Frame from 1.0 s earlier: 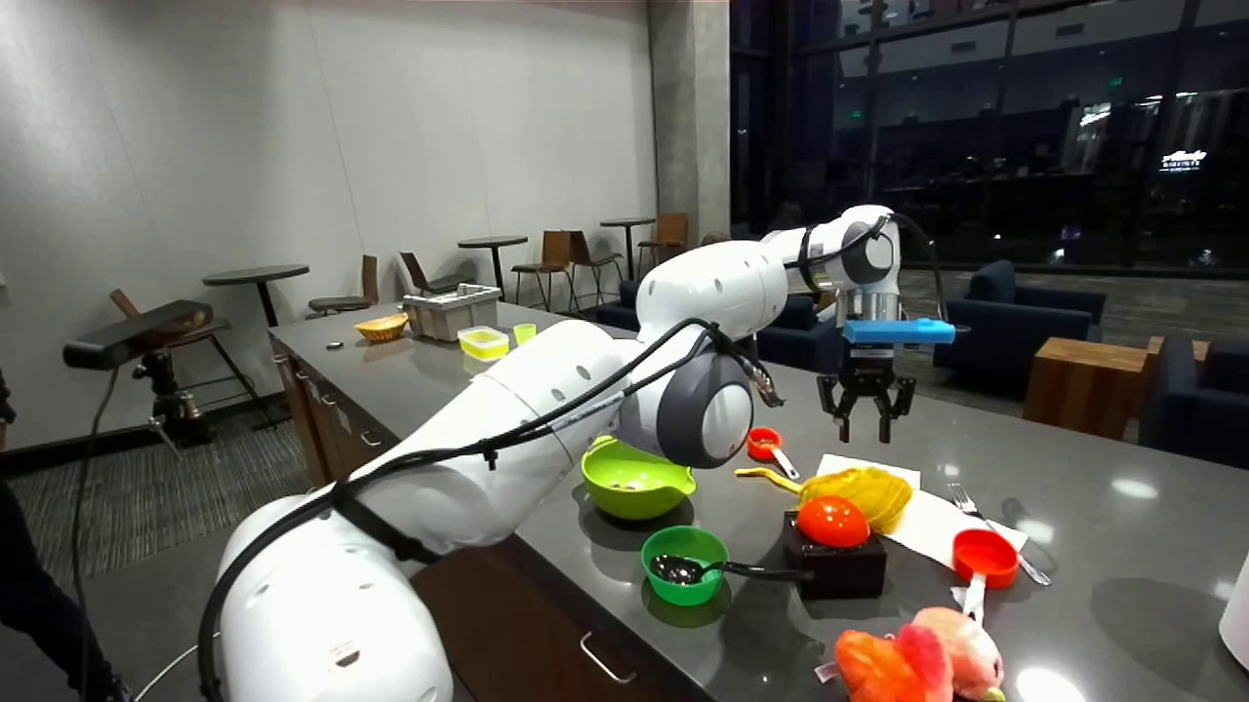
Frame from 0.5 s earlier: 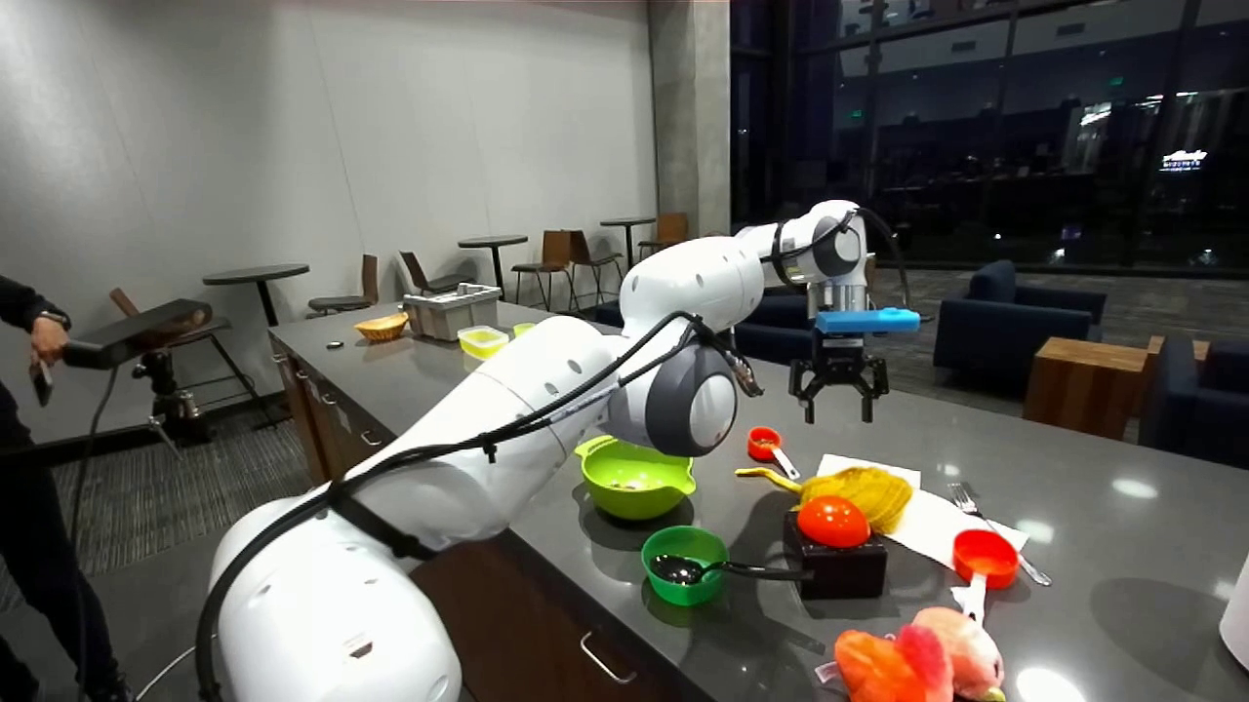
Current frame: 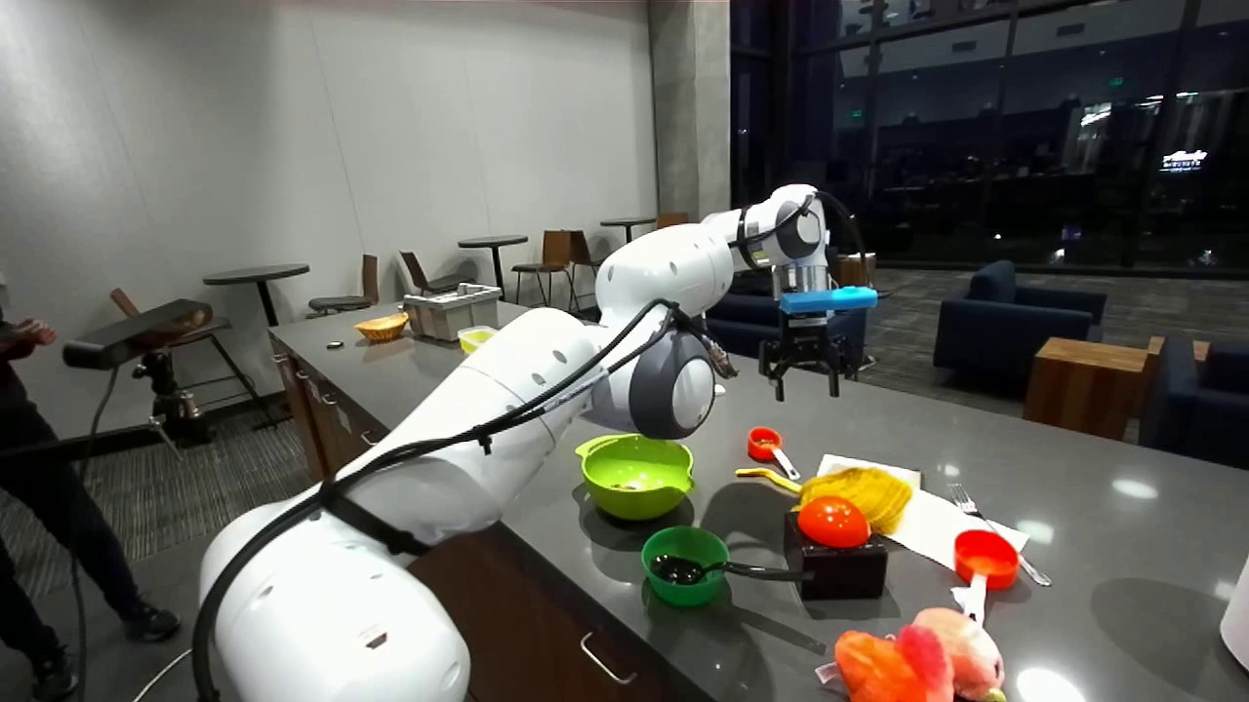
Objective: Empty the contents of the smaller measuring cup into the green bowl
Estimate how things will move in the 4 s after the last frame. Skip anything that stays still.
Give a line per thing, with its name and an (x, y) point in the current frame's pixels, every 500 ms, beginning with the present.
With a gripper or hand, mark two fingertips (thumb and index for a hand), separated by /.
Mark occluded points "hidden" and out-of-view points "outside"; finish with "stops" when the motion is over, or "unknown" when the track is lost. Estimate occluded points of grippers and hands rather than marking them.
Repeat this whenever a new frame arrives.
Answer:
human hand on the left: (29, 326)/(41, 333) (83, 313)/(96, 319) (137, 300)/(151, 304) (156, 290)/(168, 297) (181, 285)/(191, 293) (201, 272)/(214, 278) (221, 241)/(235, 249) (226, 228)/(240, 236) (226, 228)/(240, 236)
human hand on the right: (39, 326)/(45, 337) (102, 306)/(107, 316) (165, 285)/(169, 295) (193, 278)/(192, 288) (219, 272)/(213, 282) (232, 254)/(226, 263) stops
gripper: (833, 394)/(782, 398) (797, 373)/(751, 380) (763, 379)/(720, 384) (767, 380)/(724, 385) (795, 384)/(750, 385) (825, 386)/(778, 382) (839, 371)/(794, 364) (842, 356)/(801, 349) (842, 353)/(801, 346)

